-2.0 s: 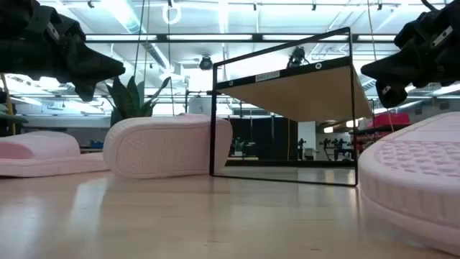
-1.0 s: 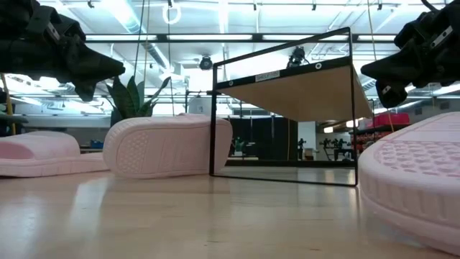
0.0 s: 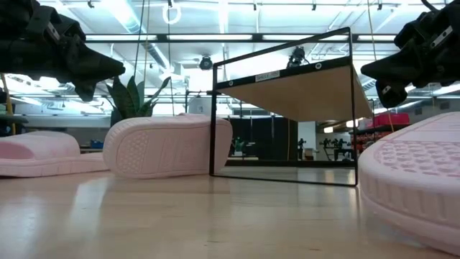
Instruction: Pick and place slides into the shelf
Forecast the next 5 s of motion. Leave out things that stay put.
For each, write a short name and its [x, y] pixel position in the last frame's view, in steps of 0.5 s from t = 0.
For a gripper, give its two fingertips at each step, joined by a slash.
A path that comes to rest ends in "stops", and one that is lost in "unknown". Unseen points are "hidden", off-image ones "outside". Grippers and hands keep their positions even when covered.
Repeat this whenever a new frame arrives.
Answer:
robot's left gripper: [123, 73]/[121, 69] [123, 72]/[121, 69] [123, 73]/[121, 69] [123, 73]/[121, 69] [123, 72]/[121, 69] [123, 73]/[121, 69] [123, 73]/[121, 69] [123, 72]/[121, 69] [126, 59]/[124, 55] [136, 16]/[136, 13] outside
robot's right gripper: [362, 70]/[361, 71] [362, 70]/[361, 71] [362, 70]/[361, 71] [362, 70]/[361, 71] [362, 70]/[361, 71] [362, 70]/[361, 71] [362, 70]/[361, 71] [362, 70]/[361, 71] [360, 71]/[359, 72] [357, 41]/[356, 42] outside

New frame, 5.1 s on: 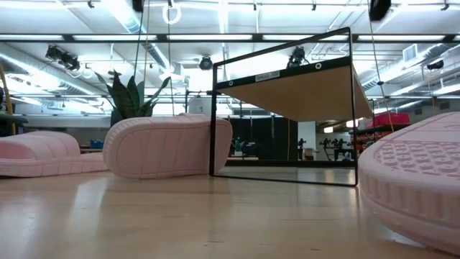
robot's left gripper: outside outside outside [185, 6]/outside [164, 44]/[168, 30] stops
robot's right gripper: outside outside outside outside outside [368, 13]/[369, 22] [373, 10]/[374, 22] [443, 13]/[438, 27] outside outside outside

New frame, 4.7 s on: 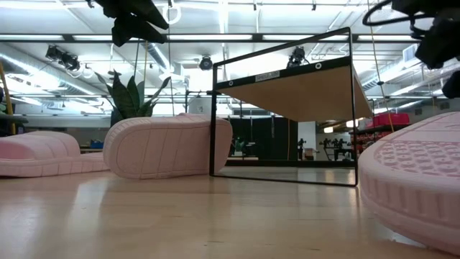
pink slide sandal: hidden hidden hidden hidden hidden hidden [447, 65] [430, 33] [386, 24] [344, 42] [348, 46]
robot's right gripper: outside outside outside outside outside outside outside outside outside [358, 27]/[357, 27] [373, 14]/[372, 14]

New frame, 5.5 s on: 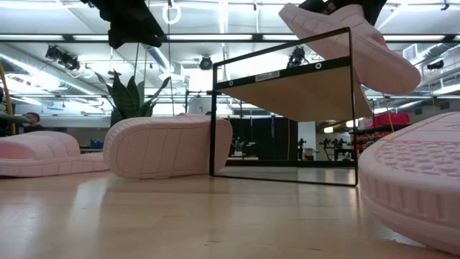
pink slide sandal: [351, 49] [361, 40] [351, 42] [348, 44] [341, 49] [335, 53] [330, 57] [326, 60] [319, 62] [307, 63] [302, 63]
robot's right gripper: [367, 30]/[366, 31] [379, 21]/[377, 21] [365, 23]/[363, 24] [360, 25]/[354, 27] [344, 28]/[331, 33] [342, 40]/[328, 43] [333, 52]/[309, 54] [329, 54]/[300, 53] [322, 40]/[294, 35] [327, 35]/[298, 32] [291, 31]/[272, 25]

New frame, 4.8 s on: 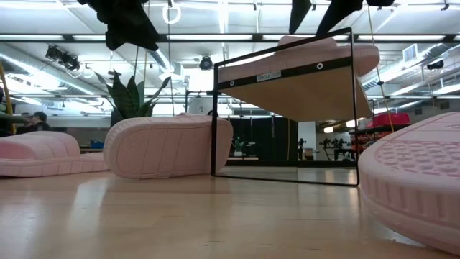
pink slide sandal: [300, 63] [305, 62] [309, 61] [313, 60] stops
robot's right gripper: [316, 40]/[292, 35] [271, 31]/[259, 28] [274, 52]/[272, 52] [294, 47]/[293, 47] [298, 38]/[298, 38] [304, 36]/[304, 36] outside/[310, 1] outside outside outside outside

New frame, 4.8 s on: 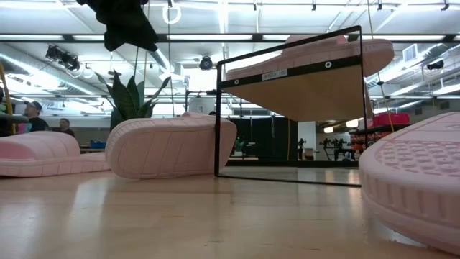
robot's left gripper: [155, 50]/[157, 42] [153, 49]/[155, 40] [148, 45]/[150, 35] [106, 68]/[103, 61] [76, 88]/[72, 84] [47, 85]/[33, 74] [35, 97]/[22, 92] [25, 124]/[12, 121] [36, 122]/[29, 114] [61, 127]/[51, 116] [89, 124]/[95, 120]
robot's right gripper: outside outside outside outside outside outside outside/[459, 4] outside outside outside outside

